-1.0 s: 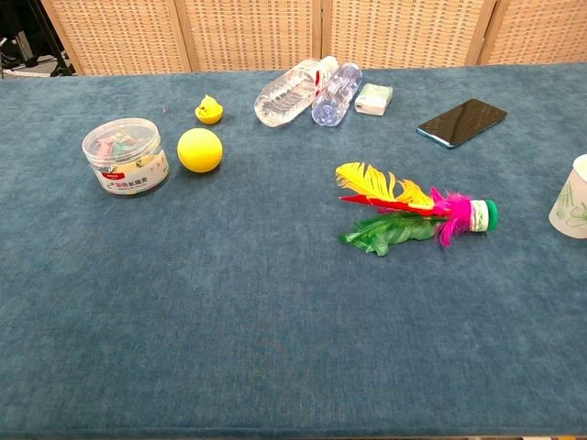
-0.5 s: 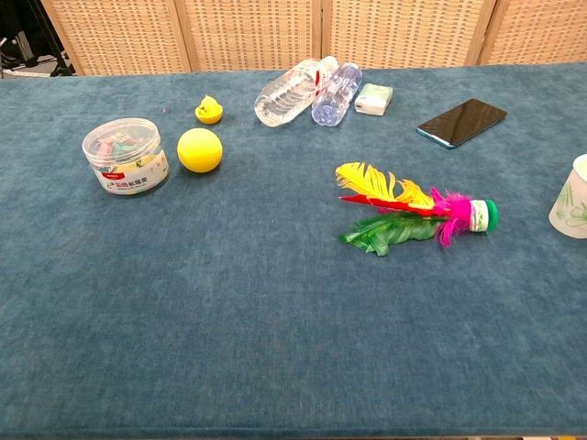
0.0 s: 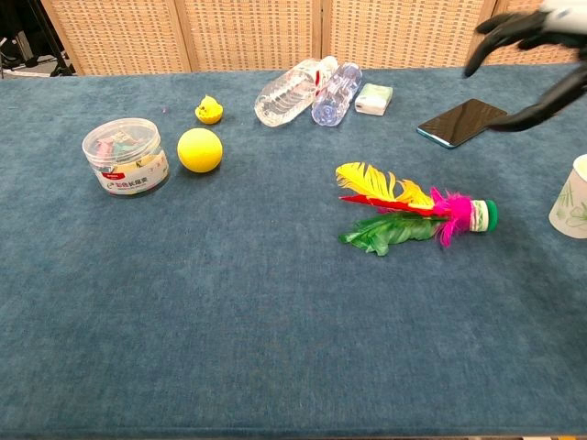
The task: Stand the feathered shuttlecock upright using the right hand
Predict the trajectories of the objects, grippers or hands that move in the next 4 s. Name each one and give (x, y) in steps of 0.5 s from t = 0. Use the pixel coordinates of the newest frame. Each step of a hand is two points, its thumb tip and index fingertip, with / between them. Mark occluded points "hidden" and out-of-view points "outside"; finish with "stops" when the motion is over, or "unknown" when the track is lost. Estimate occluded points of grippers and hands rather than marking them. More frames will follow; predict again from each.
colorful feathered shuttlecock: (417, 210) (417, 210) (417, 210) (418, 211) (408, 203) (375, 177) (371, 169) (409, 186) (437, 197)
five-fingered robot hand: (489, 126)/(467, 74) (392, 171)/(382, 137) (370, 184)/(365, 168) (360, 190)/(365, 172) (355, 172)/(363, 153) (347, 129)/(357, 106) (365, 111)/(378, 82) (413, 134)/(421, 107) (460, 148)/(467, 139)

